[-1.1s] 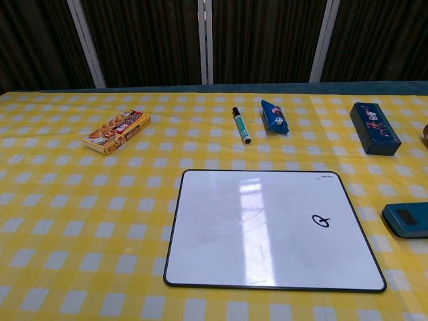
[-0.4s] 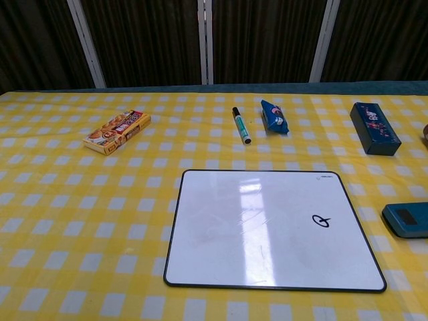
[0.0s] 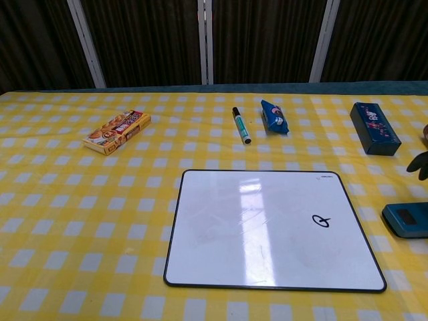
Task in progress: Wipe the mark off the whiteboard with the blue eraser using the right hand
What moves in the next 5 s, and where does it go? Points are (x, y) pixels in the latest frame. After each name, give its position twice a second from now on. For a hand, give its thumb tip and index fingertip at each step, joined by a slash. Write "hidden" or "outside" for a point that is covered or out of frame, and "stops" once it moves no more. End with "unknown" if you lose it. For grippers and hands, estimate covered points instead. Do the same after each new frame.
blue eraser: (420, 220) (420, 220) (418, 217) (379, 197) (339, 195) (332, 214) (336, 238) (329, 207) (325, 227) (323, 253) (327, 202)
right robot hand: (427, 231)/(407, 171) (427, 236)/(402, 187) (427, 232)/(401, 196) (387, 210)/(367, 181) (344, 208)/(327, 182) (336, 228)/(323, 203) (341, 255)/(333, 231) (321, 220)/(336, 203) (317, 242)/(333, 223) (318, 274)/(332, 251) (319, 215)/(335, 199)

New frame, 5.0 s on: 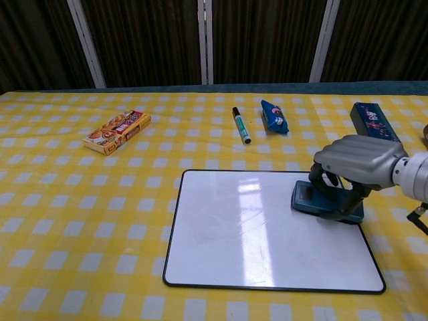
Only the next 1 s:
blue eraser: (327, 202) (374, 174) (382, 193)
right robot hand: (319, 215)/(335, 199) (366, 186)/(383, 171) (407, 212)/(358, 140)

